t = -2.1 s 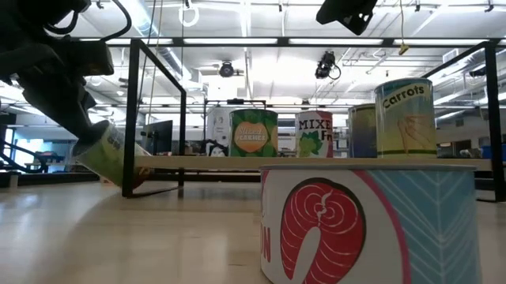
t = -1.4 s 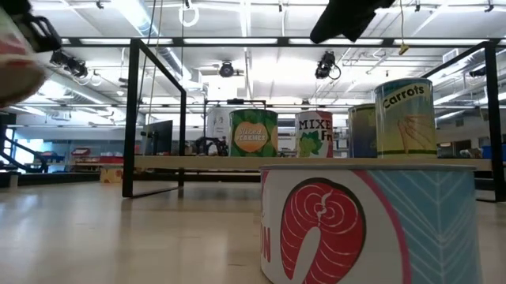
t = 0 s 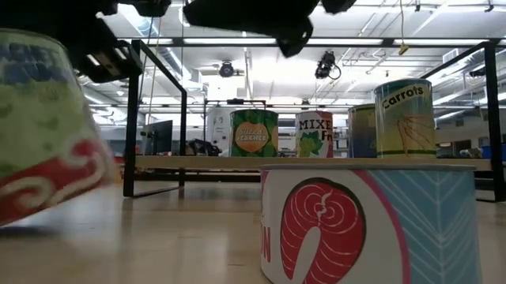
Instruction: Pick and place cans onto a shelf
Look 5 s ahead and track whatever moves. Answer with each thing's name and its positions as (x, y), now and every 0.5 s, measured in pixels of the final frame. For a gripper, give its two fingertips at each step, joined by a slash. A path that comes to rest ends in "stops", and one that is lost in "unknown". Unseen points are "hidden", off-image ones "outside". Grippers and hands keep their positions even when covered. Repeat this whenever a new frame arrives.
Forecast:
spaghetti sauce can: (33, 128) (12, 140) (5, 144) (36, 145) (75, 147) (81, 148) (96, 148) (128, 149) (277, 36) (321, 95) (328, 120)
robot's left gripper: (44, 88)/(28, 77) (85, 59)/(42, 23) outside (2, 128)/outside (31, 133)/outside (35, 100)/outside (84, 111)/(54, 93) (97, 80)/(68, 56) outside outside outside
robot's right gripper: outside/(187, 17) outside/(157, 7) outside/(158, 24) (83, 79)/(120, 98) (115, 38)/(144, 62) (106, 27)/(123, 74) (94, 55)/(97, 94) (103, 95)/(112, 118) outside/(253, 9) (312, 69)/(315, 83) (306, 101)/(314, 113)

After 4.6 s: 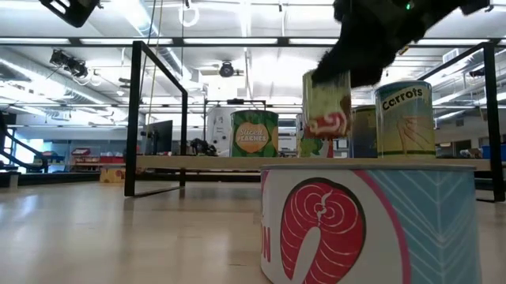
spaghetti sauce can: (327, 103) (328, 123) stops
pink salmon can: (369, 235) (369, 235) (369, 235) (369, 235) (369, 235) (369, 235) (318, 229) (266, 223) (235, 219) stops
robot's left gripper: outside outside outside outside outside outside (44, 31)/outside outside (265, 96)/(254, 25) (277, 92)/outside (290, 149)/(272, 86)
robot's right gripper: (312, 80)/(317, 93) (309, 101)/(317, 114) (310, 94)/(316, 107) (317, 43)/(319, 65) outside outside/(367, 187) (289, 175)/(268, 154) (373, 50)/(325, 80) outside/(472, 108) outside/(501, 113) outside/(495, 113)

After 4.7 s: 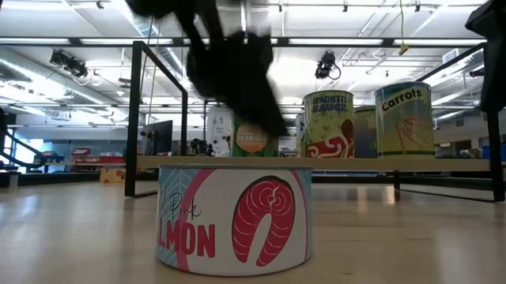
pink salmon can: (235, 219) (239, 219) (243, 218) (230, 215) (199, 118) (199, 69) (207, 107) (207, 137) (207, 143) (206, 148) (200, 148)
robot's left gripper: (277, 125)/outside (288, 144)/(266, 90) (271, 208)/(230, 242) (254, 215)/(227, 214) (240, 129)/(191, 110) (210, 93)/(190, 88) (219, 108)/(212, 105) (211, 142)/(202, 141) (212, 144)/(202, 143) (211, 151)/(200, 151) (204, 151)/(191, 153)
robot's right gripper: outside/(494, 114) outside/(494, 113) outside/(491, 111) outside/(492, 111) outside/(492, 111) outside/(500, 110) outside/(484, 115) outside/(460, 119) (503, 106)/(446, 121) outside/(459, 123) outside/(461, 122)

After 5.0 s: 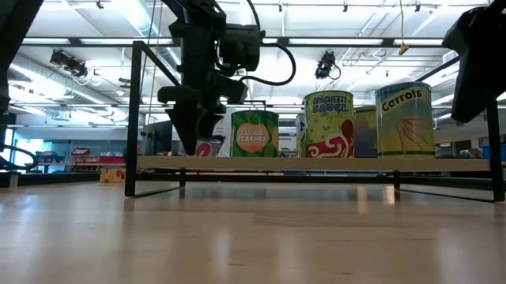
robot's left gripper: (204, 151)/(191, 153) (202, 151)/(190, 153) (208, 148)/(194, 151) (206, 146)/(192, 149) (206, 144)/(191, 146) (234, 79)/(226, 68) (172, 76)/(176, 69) (122, 141)/(138, 142) (117, 154)/(141, 156) (113, 162)/(139, 166) (100, 168)/(128, 174)
robot's right gripper: outside/(461, 122) outside/(461, 122) outside/(461, 122) outside/(460, 121) outside/(461, 122) outside/(469, 123) outside/(466, 120) outside/(470, 120) outside/(468, 119) outside/(451, 114) outside/(470, 91)

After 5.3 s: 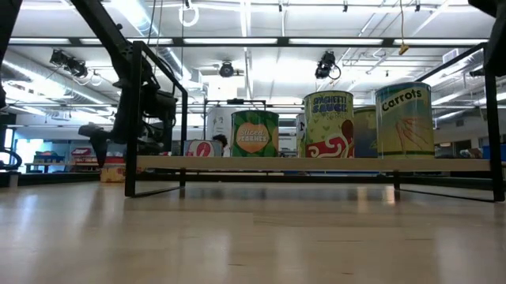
pineapple rings can: (115, 174) (131, 171) (137, 170) (140, 175) (147, 158) (151, 69) (186, 16) (212, 56) (207, 85) (202, 115) (197, 138)
robot's left gripper: (104, 170)/(132, 176) (122, 170)/(145, 177) (129, 168)/(154, 173) (128, 175)/(155, 179) (137, 173)/(156, 176) (148, 80)/(162, 75) (188, 27)/(192, 6) (218, 61)/(214, 47) (217, 105)/(213, 97) (215, 129)/(210, 126) (206, 140)/(198, 138)
robot's right gripper: outside/(496, 75) outside/(499, 72) outside/(498, 72) outside/(481, 77) outside/(496, 81) outside/(463, 97) outside/(438, 108) outside/(448, 69) outside/(463, 61) outside/(460, 58) outside/(486, 62)

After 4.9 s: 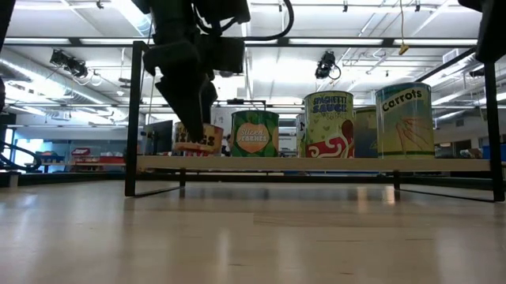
pineapple rings can: (198, 138) (195, 137) (195, 139) (189, 144) stops
robot's left gripper: (207, 140)/(200, 137) (205, 141)/(197, 137) (206, 140)/(195, 135) (200, 142)/(187, 136) (201, 137)/(189, 132) (206, 127)/(195, 120) (244, 39)/(240, 18) (221, 4)/outside (180, 27)/(182, 20) (175, 38)/(177, 32) (158, 58)/(160, 53)
robot's right gripper: outside/(486, 63) outside/(494, 61) outside/(494, 61) outside/(483, 62) outside/(483, 62) outside/(480, 61) outside/(356, 30) (254, 38)/(246, 46) (241, 42)/(238, 45) (318, 32)/(318, 34) (370, 40)/(370, 42)

